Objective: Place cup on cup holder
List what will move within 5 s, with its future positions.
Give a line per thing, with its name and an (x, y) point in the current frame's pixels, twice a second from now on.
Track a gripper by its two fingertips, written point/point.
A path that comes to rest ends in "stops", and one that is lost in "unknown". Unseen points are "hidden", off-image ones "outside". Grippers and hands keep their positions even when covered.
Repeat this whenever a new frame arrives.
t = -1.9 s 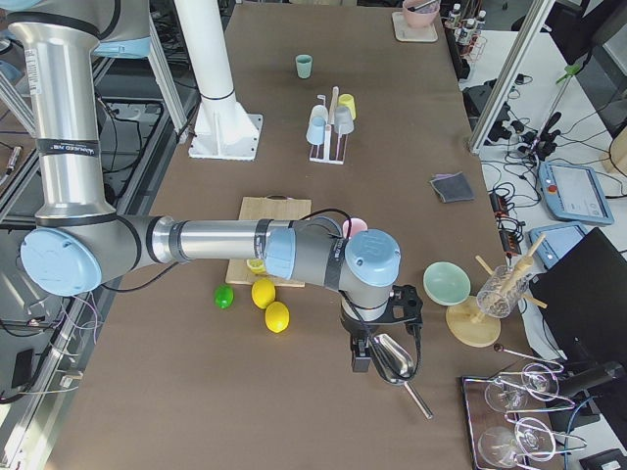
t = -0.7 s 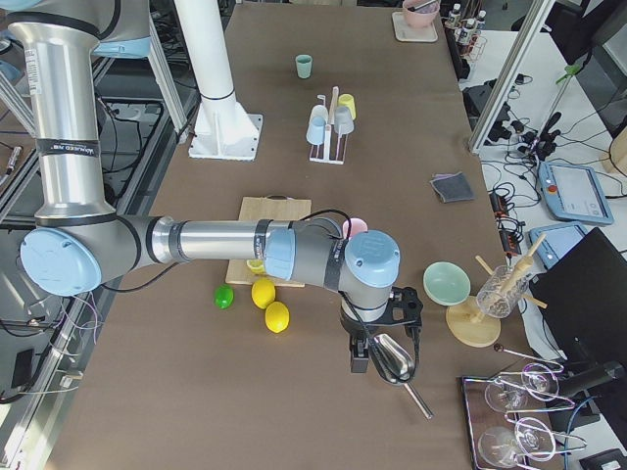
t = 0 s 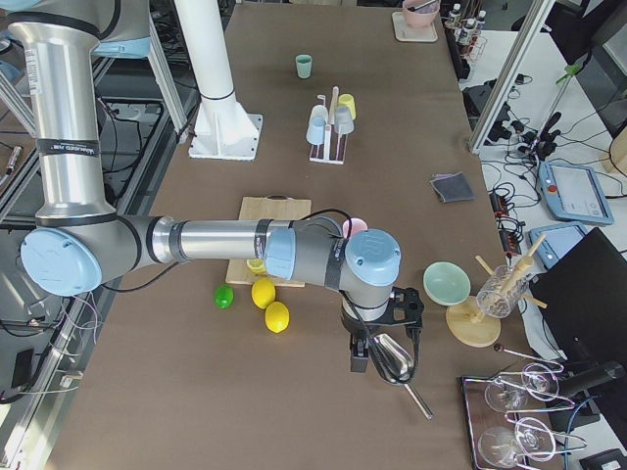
robot's left gripper: outside/(346, 4) outside/(350, 4) (357, 4)/(357, 9) (356, 14)/(359, 21) (350, 33)/(353, 40) (339, 48)/(342, 55) (329, 60)/(332, 67) (321, 65)/(323, 73) (317, 68)/(320, 76) (314, 70)/(317, 78) (311, 72)/(313, 80)
robot's right gripper: (357, 324)/(357, 364) (358, 323)/(355, 363) (359, 321)/(356, 360) (362, 317)/(360, 356) (369, 309)/(370, 346) (388, 264)/(390, 294) (402, 219)/(402, 243) (390, 208)/(392, 229) (373, 216)/(382, 238) (365, 214)/(377, 235) (361, 212)/(377, 229)

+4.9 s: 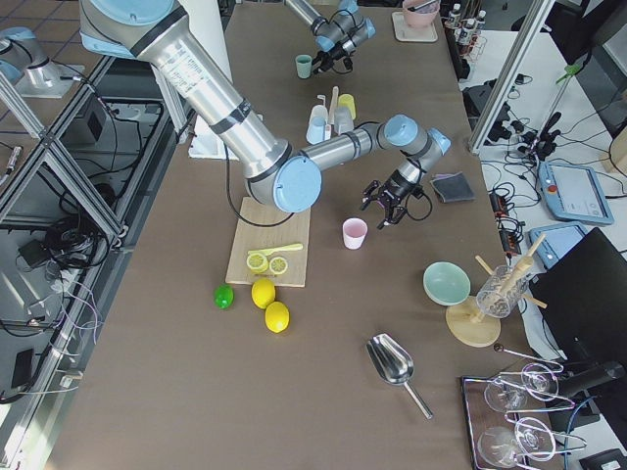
mint green cup: (304, 67) (304, 67) (304, 67) (304, 67) (303, 67) (306, 65) (310, 61) (315, 58) (327, 48) (343, 33) (360, 19)
robot's left gripper: (311, 72)/(314, 80) (310, 73)/(312, 81) (308, 73)/(310, 81) (307, 75)/(308, 82) (306, 75)/(307, 82) (305, 76)/(306, 82) (307, 76)/(308, 81) (314, 71)/(316, 76) (328, 59)/(332, 63) (347, 42)/(350, 45) (365, 31)/(366, 31)
robot's right gripper: (361, 211)/(377, 228) (360, 218)/(378, 235) (361, 223)/(379, 240) (356, 221)/(373, 239) (351, 221)/(367, 237) (352, 220)/(370, 236) (350, 224)/(368, 239) (348, 224)/(366, 239) (347, 227)/(366, 242) (345, 225)/(364, 241) (343, 227)/(361, 241)

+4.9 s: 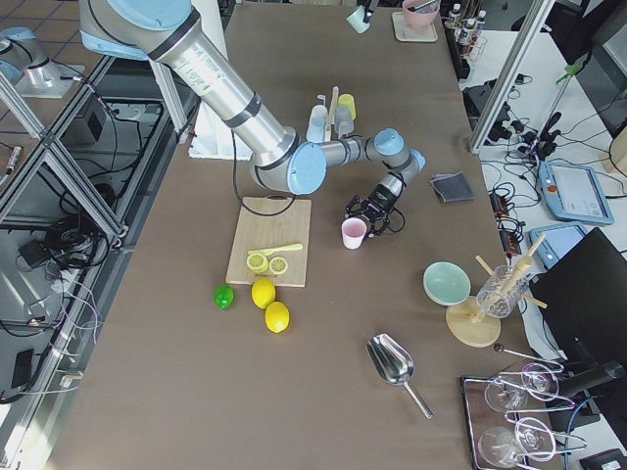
pink cup: (354, 233) (354, 234) (361, 232) (373, 227) (394, 210) (408, 199) hidden hidden hidden (408, 114) (385, 102)
mint green cup: (359, 20) (369, 15) (379, 12) (383, 12) (370, 21) (357, 30) (344, 42) (331, 53) (321, 64) (319, 76) (317, 80)
robot's left gripper: (363, 32)/(365, 32) (376, 27)/(375, 26) (386, 23)/(382, 22) (397, 15)/(388, 15) (392, 17)/(379, 19) (363, 28)/(348, 29) (338, 32)/(321, 31) (332, 47)/(316, 46) (330, 65)/(315, 65) (330, 75)/(314, 74) (326, 78)/(311, 78)
robot's right gripper: (343, 226)/(361, 241) (344, 229)/(360, 241) (349, 226)/(366, 239) (367, 224)/(383, 237) (394, 205)/(407, 220) (407, 188)/(420, 204) (407, 184)/(420, 201) (404, 174)/(419, 190) (406, 140)/(424, 152) (396, 113)/(414, 124) (373, 100)/(390, 110)

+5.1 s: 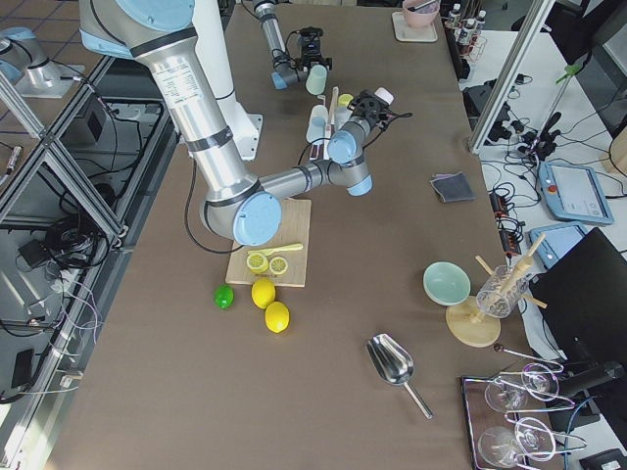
pink cup: (381, 100) (366, 103) (352, 106) (350, 107) hidden hidden hidden (342, 132) stops
mint green cup: (316, 80) (314, 82) (312, 84) (317, 84) (319, 87) (319, 91) (320, 96) (320, 101) stops
robot's left gripper: (326, 78)/(311, 78) (324, 80)/(308, 80) (321, 83)/(306, 83) (326, 82)/(311, 82) (329, 84)/(314, 85) (329, 85)/(313, 86) (331, 85)/(309, 86) (332, 84)/(310, 86) (340, 77)/(318, 79) (365, 72)/(344, 76) (395, 75)/(379, 82)
robot's right gripper: (370, 98)/(386, 109) (354, 104)/(371, 112) (343, 106)/(359, 112) (342, 107)/(359, 112) (341, 107)/(359, 112) (343, 109)/(366, 115) (355, 114)/(378, 122) (370, 129)/(393, 140) (386, 182)/(404, 204) (393, 257)/(399, 288) (381, 298)/(376, 331)

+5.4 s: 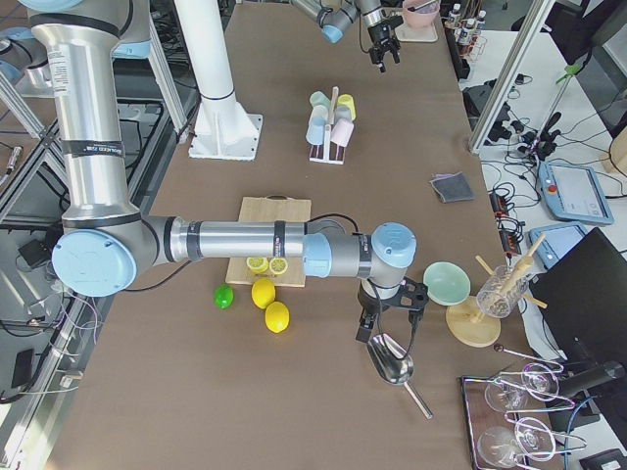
robot's left gripper: (396, 71)/(384, 79) (386, 45)/(380, 56) (376, 17)/(372, 29) (354, 2)/(351, 11) (341, 2)/(341, 10) stops
robot's right gripper: (370, 306)/(362, 337) (365, 311)/(354, 341) (363, 312)/(352, 342) (363, 312)/(352, 342) (363, 311)/(352, 342) (363, 311)/(352, 342) (362, 313)/(350, 343) (358, 321)/(345, 352) (357, 326)/(343, 356) stops

